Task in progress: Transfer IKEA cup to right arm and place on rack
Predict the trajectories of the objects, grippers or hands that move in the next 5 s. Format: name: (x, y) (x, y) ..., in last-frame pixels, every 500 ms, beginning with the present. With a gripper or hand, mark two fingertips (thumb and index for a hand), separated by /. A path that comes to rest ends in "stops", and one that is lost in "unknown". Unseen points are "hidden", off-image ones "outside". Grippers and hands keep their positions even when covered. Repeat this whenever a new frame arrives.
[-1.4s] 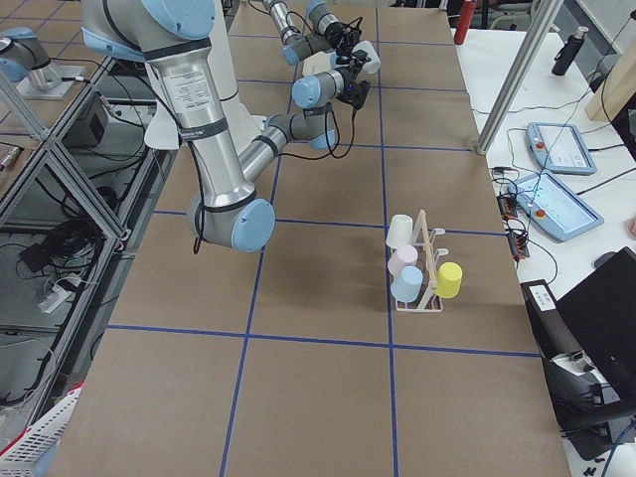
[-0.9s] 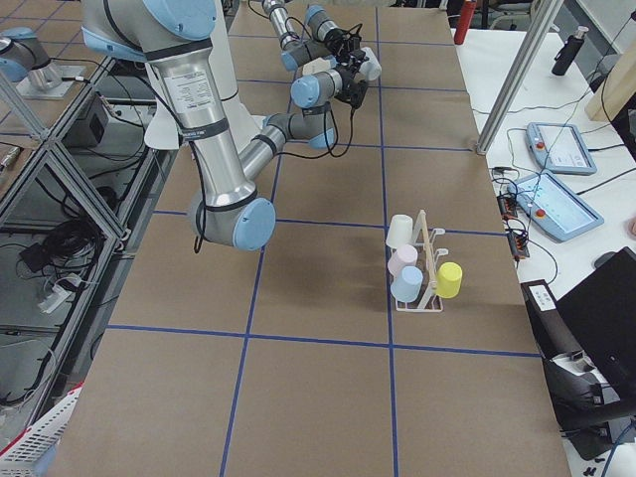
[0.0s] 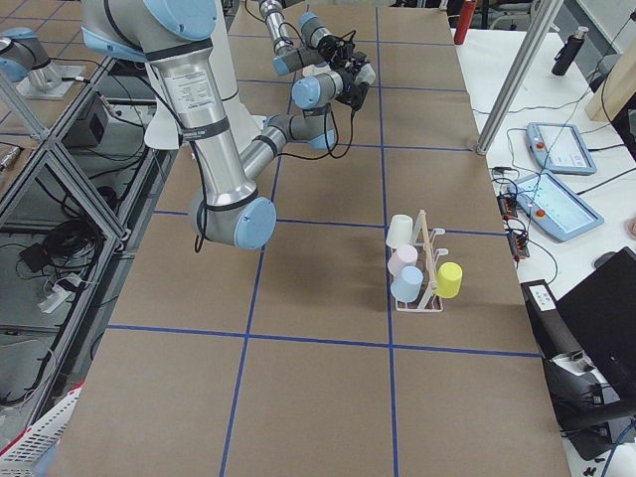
grey cup: (363, 73) (361, 74) (359, 75) (366, 79) (377, 84) (388, 90) (412, 105) (438, 121) (454, 153) (468, 188) (476, 216)
robot's left gripper: (353, 77)/(354, 77) (350, 79)/(351, 78) (348, 80)/(349, 80) (347, 80)/(349, 77) (342, 84)/(353, 62) (346, 83)/(353, 61) (364, 73)/(367, 56) (370, 48)/(374, 41) (366, 26)/(369, 28) (359, 19)/(359, 26) (358, 18)/(358, 26)
robot's right gripper: (367, 61)/(358, 86) (368, 62)/(359, 87) (368, 63)/(359, 87) (368, 65)/(361, 84) (374, 66)/(367, 84) (392, 74)/(387, 94) (422, 96)/(419, 117) (446, 113)/(444, 135) (470, 141)/(469, 159) (489, 182)/(488, 196) (490, 207)/(489, 223)

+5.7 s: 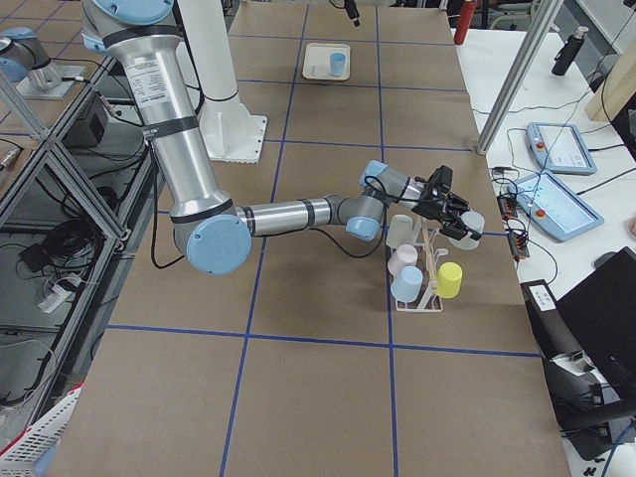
grey cup: (466, 230) (458, 238) (452, 240) (446, 243) (448, 244) (446, 248) (444, 254) (441, 258) stops
robot's left gripper: (358, 18)/(358, 26) (359, 18)/(358, 26) (359, 19)/(359, 27) (359, 20)/(359, 28) (359, 20)/(359, 28) (360, 20)/(360, 28) (360, 21)/(360, 28) (360, 20)/(359, 28) (358, 17)/(358, 25) (349, 19)/(348, 28) (346, 27)/(347, 36)
robot's right gripper: (480, 222)/(479, 238) (471, 229)/(470, 245) (461, 230)/(461, 246) (457, 234)/(457, 250) (458, 234)/(458, 250) (461, 238)/(461, 254) (460, 237)/(460, 257) (462, 230)/(462, 253) (474, 189)/(475, 215) (462, 132)/(460, 164) (424, 97)/(422, 128)

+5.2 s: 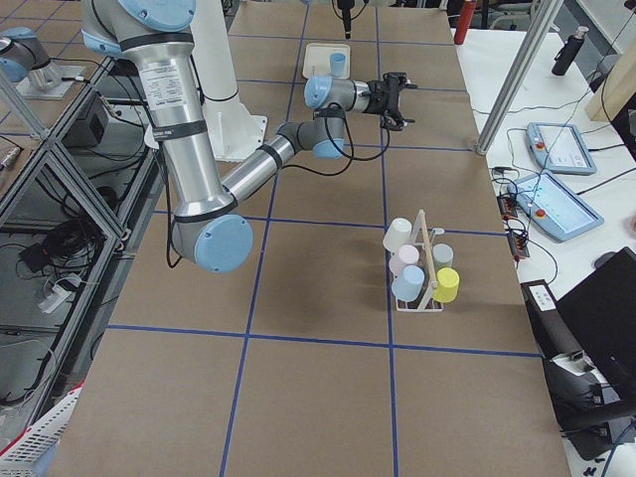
light blue cup: (338, 65) (338, 65) (338, 65) (337, 64) (336, 64) (349, 55) (369, 43) (385, 33) (380, 35) (375, 38) (372, 45)
human hand: outside outside outside (625, 216)/(622, 224) (614, 211)/(611, 219) (611, 209)/(608, 217) (611, 208)/(609, 216) (611, 207)/(609, 215) (609, 206)/(603, 212) stops
robot's left gripper: (346, 30)/(348, 39) (340, 43)/(341, 53) (337, 47)/(338, 57) (334, 51)/(335, 60) (333, 55)/(333, 59) (347, 33)/(347, 33) (367, 21)/(367, 21) (379, 30)/(379, 30) (371, 38)/(372, 38) (370, 47)/(370, 46) (361, 54)/(361, 53)
robot's right gripper: (413, 87)/(411, 118) (399, 77)/(396, 107) (396, 74)/(394, 104) (393, 73)/(390, 103) (392, 74)/(390, 104) (389, 74)/(387, 104) (381, 64)/(377, 93) (375, 55)/(368, 83) (375, 50)/(368, 77) (374, 44)/(366, 71) (373, 42)/(365, 68)

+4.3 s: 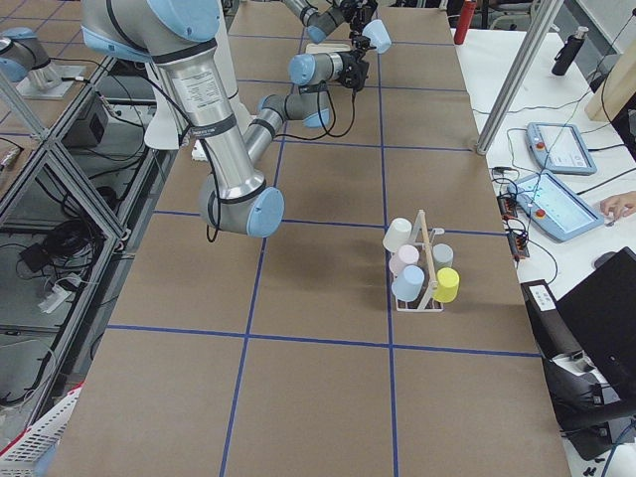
light blue cup: (377, 36) (374, 42) (370, 49) (368, 55) (367, 57) (366, 58) (371, 60) (377, 62) (389, 68) (419, 86) (442, 112)
robot's left gripper: (369, 42)/(370, 42) (366, 51)/(366, 50) (358, 56)/(358, 56) (358, 60)/(358, 59) (357, 61)/(358, 60) (355, 64)/(355, 63) (355, 66)/(356, 66) (357, 70)/(362, 59) (358, 71)/(368, 46) (375, 66)/(380, 46) (377, 51)/(378, 45)
robot's right gripper: (374, 47)/(367, 74) (373, 42)/(365, 68) (374, 43)/(365, 70) (373, 44)/(365, 71) (374, 47)/(365, 73) (373, 47)/(365, 73) (373, 48)/(365, 73) (376, 50)/(370, 69) (395, 56)/(390, 77) (433, 78)/(430, 101) (455, 108)/(452, 128)

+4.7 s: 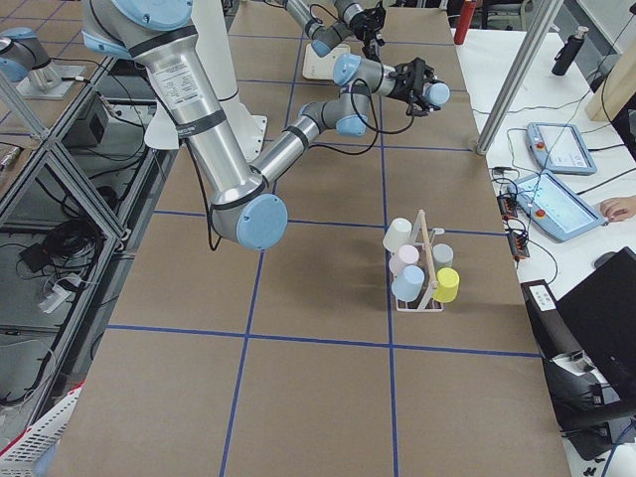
light blue cup: (433, 94) (450, 127) (467, 160) (480, 191) (472, 204) (459, 214) (448, 222) (442, 228) (439, 228) (436, 228) (434, 232)
robot's left gripper: (380, 61)/(382, 46) (377, 36)/(377, 37) (369, 14)/(367, 21) (363, 1)/(358, 11) stops
robot's right gripper: (446, 92)/(443, 113) (459, 125)/(457, 142) (481, 157)/(480, 172) (489, 183)/(489, 198) (480, 197)/(481, 213) (462, 210)/(463, 226) (455, 213)/(456, 229) (448, 220)/(448, 236) (443, 220)/(444, 235) (440, 215)/(441, 235) (446, 210)/(450, 231)

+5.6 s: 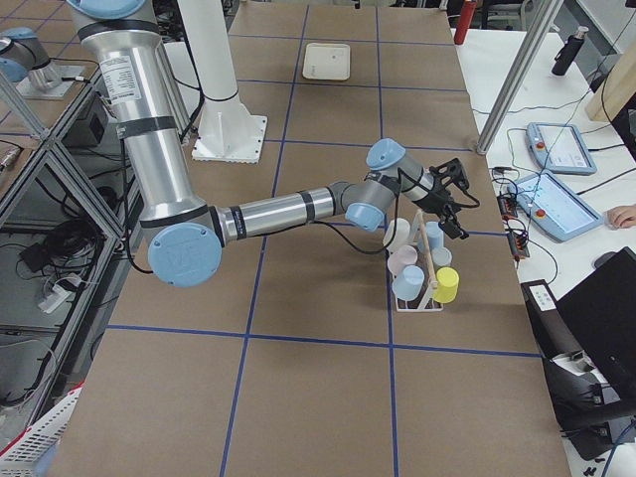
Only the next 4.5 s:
human hand: (611, 215)/(607, 221) (611, 215)/(607, 221) (611, 215)/(606, 221) (611, 215)/(607, 221) (611, 215)/(607, 221) (611, 215)/(607, 221) (615, 216)/(611, 222) (626, 219)/(622, 225) outside outside
robot's left gripper: outside/(359, 4) outside outside stops
robot's right gripper: (462, 218)/(471, 245) (439, 243)/(450, 275) (406, 276)/(419, 310) (383, 302)/(395, 337) (376, 310)/(385, 346) (379, 305)/(383, 341) (370, 304)/(373, 340) (360, 301)/(363, 337) (365, 300)/(366, 336) (366, 302)/(366, 337)

